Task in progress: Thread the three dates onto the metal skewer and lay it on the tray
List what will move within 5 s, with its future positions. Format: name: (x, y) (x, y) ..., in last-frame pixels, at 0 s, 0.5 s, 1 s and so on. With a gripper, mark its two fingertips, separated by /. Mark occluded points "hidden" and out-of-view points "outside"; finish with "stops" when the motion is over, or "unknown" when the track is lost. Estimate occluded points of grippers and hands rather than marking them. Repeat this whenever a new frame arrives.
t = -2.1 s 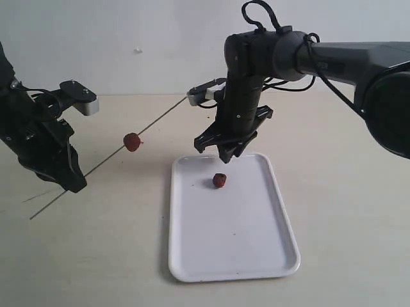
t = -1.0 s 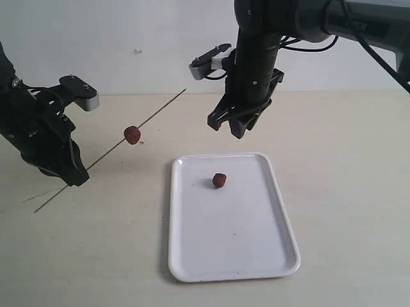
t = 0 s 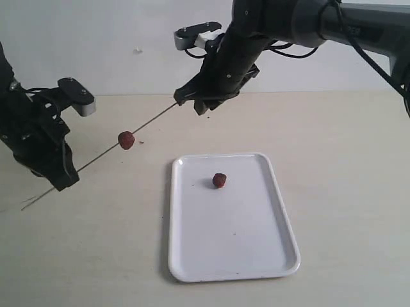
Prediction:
thin metal skewer: (101, 155) (100, 163) (99, 170) (105, 177) (136, 182) (143, 182) (144, 181) (144, 180) (145, 179) (146, 177) (147, 176)
dark red date: (126, 140) (126, 151) (126, 161) (131, 171) (155, 178) (162, 177) (163, 175) (164, 175) (165, 173) (166, 171) (167, 170)
red date: hidden hidden hidden (261, 137) (261, 138) (257, 140) (252, 142) (252, 142) (252, 132) (251, 119) (253, 127)
robot's left gripper: (74, 181)/(74, 182) (66, 185)/(67, 186) (57, 196)/(57, 198) (67, 195)/(67, 197) (96, 203)/(95, 205) (97, 204)/(97, 205) (100, 204)/(100, 205) (100, 204)/(100, 205) (102, 202)/(102, 203) stops
robot's right gripper: (197, 112)/(210, 107) (243, 123)/(250, 112) (241, 98)/(243, 84) (267, 149)/(265, 135) (272, 149)/(268, 134) (258, 155)/(253, 140) (258, 154)/(253, 138) (262, 151)/(257, 136) (259, 152)/(254, 137) (261, 130)/(256, 114) (261, 139)/(256, 123)

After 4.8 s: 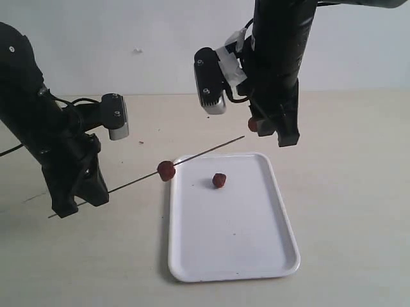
thin metal skewer: (146, 177) (148, 175) (149, 175) (147, 178) (146, 180) (146, 180) (147, 184) (150, 185) (154, 184) (152, 178) (149, 179)
dark red date: (166, 171) (168, 169) (168, 169) (166, 172) (162, 173) (162, 175) (163, 180) (167, 181) (171, 179) (171, 171) (169, 171)
red date: (256, 124) (249, 130) (243, 133) (226, 142) (207, 150) (203, 150) hidden hidden hidden hidden (193, 158)
robot's left gripper: (104, 201)/(104, 203) (106, 201)/(106, 202) (107, 201)/(107, 202) (106, 205)/(106, 206) (102, 210)/(102, 212) (102, 210)/(102, 212) (101, 212)/(101, 213) (104, 214)/(103, 215) (108, 212)/(108, 213) (111, 208)/(111, 209) (111, 207)/(111, 209)
robot's right gripper: (264, 135)/(259, 119) (257, 142)/(253, 126) (250, 146)/(246, 130) (234, 154)/(230, 137) (206, 165)/(207, 149) (204, 172)/(208, 153) (193, 182)/(198, 163) (181, 192)/(188, 173) (178, 197)/(193, 170) (190, 180)/(204, 151) (187, 115)/(206, 89)

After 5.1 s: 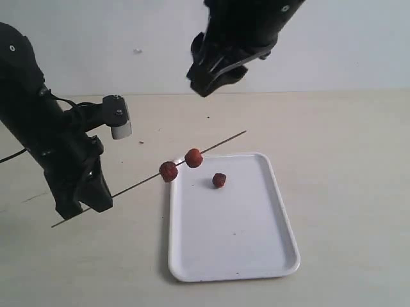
thin metal skewer: (149, 179) (101, 168) (95, 164) (90, 162) (89, 163) (89, 163) (91, 161) (93, 159) (94, 157) (94, 155) (92, 153)
dark red date: (168, 171) (124, 156) (118, 151) (113, 151) (112, 152) (112, 151) (113, 149) (115, 147) (115, 146) stops
red date: (193, 158) (147, 141) (140, 136) (135, 137) (134, 138) (134, 138) (135, 135) (136, 133) (136, 131) stops
robot's left gripper: (109, 207)/(109, 209) (68, 197)/(68, 199) (63, 194)/(63, 195) (57, 189)/(57, 190) (53, 190)/(54, 191) (55, 189)/(56, 191) (57, 189)/(57, 190) (59, 186)/(60, 187) (60, 185)/(60, 186) (61, 183)/(61, 184) (59, 181)/(59, 182)
robot's right gripper: (197, 93)/(217, 69) (290, 92)/(314, 75) (261, 127)/(282, 109) (234, 173)/(242, 153) (226, 194)/(232, 173) (217, 192)/(224, 172) (215, 192)/(222, 172) (219, 192)/(226, 174) (219, 190)/(225, 176) (218, 182)/(224, 167) (262, 158)/(264, 142)

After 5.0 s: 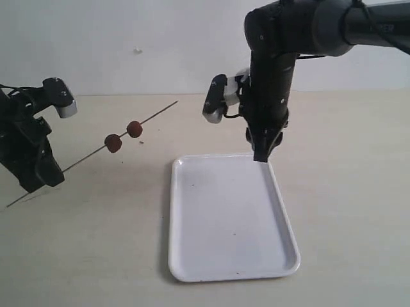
thin metal skewer: (92, 153) (104, 175) (106, 197) (113, 185) (114, 187) (130, 190) (136, 187) (136, 187) (138, 185) (136, 187) (138, 194)
dark red date: (113, 143) (124, 166) (123, 191) (129, 181) (129, 182) (145, 185) (150, 183) (151, 182) (151, 180) (151, 182) (153, 188)
red date: (135, 129) (149, 152) (151, 178) (154, 168) (155, 169) (170, 172) (176, 168) (177, 168) (177, 166) (177, 167) (179, 174)
dark red date: hidden hidden (234, 126) (227, 109) (244, 129) (243, 131) (244, 132) (235, 142) (244, 138) (245, 135) (247, 135)
robot's left gripper: (59, 181)/(59, 182) (63, 205)/(63, 207) (61, 226)/(61, 227) (70, 216)/(70, 217) (71, 217)/(70, 219) (85, 222)/(85, 223) (91, 221)/(90, 222) (92, 221)/(91, 222) (93, 220)/(92, 222) (93, 222)/(92, 223) (90, 223)/(90, 224)
robot's right gripper: (262, 158)/(264, 142) (258, 155)/(256, 138) (233, 139)/(230, 121) (231, 123)/(227, 103) (252, 142)/(240, 121) (252, 143)/(237, 122) (253, 144)/(236, 123) (245, 154)/(229, 133) (254, 150)/(238, 129) (254, 147)/(239, 126) (256, 146)/(240, 125)

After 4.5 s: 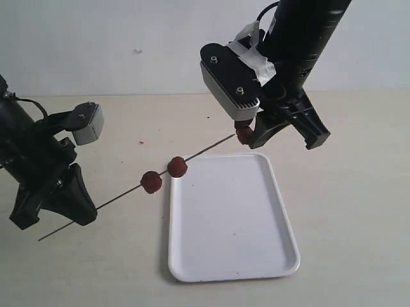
thin metal skewer: (136, 187) (138, 194) (139, 200) (140, 200) (142, 196) (145, 192) (148, 187) (152, 187) (154, 185) (160, 169) (163, 165)
dark red date: (151, 182) (153, 188) (155, 195) (157, 195) (158, 191) (161, 186) (163, 181) (168, 182) (168, 180) (177, 159) (178, 156)
red date: (177, 167) (179, 174) (182, 181) (184, 182) (185, 178) (187, 173) (190, 168) (193, 167) (195, 166) (201, 143) (202, 139)
dark red date: (245, 135) (247, 135) (250, 135) (250, 137) (249, 138) (248, 139) (247, 139) (247, 135) (247, 138) hidden (250, 107)
robot's left gripper: (93, 222)/(92, 223) (90, 223)/(90, 224) (92, 232)/(92, 234) (93, 232)/(93, 234) (96, 227)/(96, 229) (99, 221)/(99, 222) (104, 218)/(104, 220) (109, 222)/(109, 223) (110, 219)/(110, 220) (123, 203)/(123, 205) (124, 202)/(124, 204)
robot's right gripper: (254, 147)/(239, 126) (256, 146)/(240, 125) (261, 147)/(245, 127) (261, 148)/(245, 128) (257, 150)/(242, 130) (257, 151)/(243, 130) (257, 151)/(243, 130) (256, 151)/(242, 130) (246, 154)/(232, 132) (240, 155)/(227, 133) (211, 94)/(204, 67)

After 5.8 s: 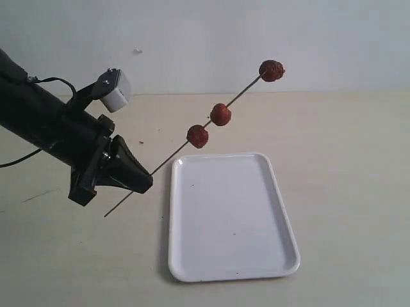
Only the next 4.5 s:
thin metal skewer: (188, 142) (185, 149) (183, 154) (182, 155) (181, 154) (179, 152) (177, 150) (177, 150) (182, 153) (188, 158)
dark red date: (197, 136) (195, 144) (193, 150) (192, 150) (192, 149) (189, 147) (186, 145) (185, 145) (186, 152) (187, 161)
red date: (220, 114) (219, 123) (217, 131) (217, 131) (216, 129) (213, 125) (210, 122) (208, 122) (212, 129) (215, 138)
dark red date: (272, 71) (272, 83) (272, 92) (271, 93) (269, 90) (264, 84) (258, 79) (257, 77) (265, 84) (275, 93)
robot's left gripper: (151, 189)/(151, 190) (146, 196)/(145, 197) (143, 196)/(142, 198) (142, 196)/(142, 198) (142, 196)/(142, 198) (142, 197)/(142, 198) (141, 196)/(141, 198) (142, 195)/(142, 197) (143, 203)/(143, 204) (145, 205)/(144, 207)
robot's right gripper: outside (351, 8)/outside (321, 70)/(342, 55) (308, 88)/(328, 75) (281, 98)/(301, 87) (265, 84)/(284, 74) (250, 58)/(269, 48) (285, 18)/(308, 10) (374, 57)/(398, 46) (400, 95)/outside

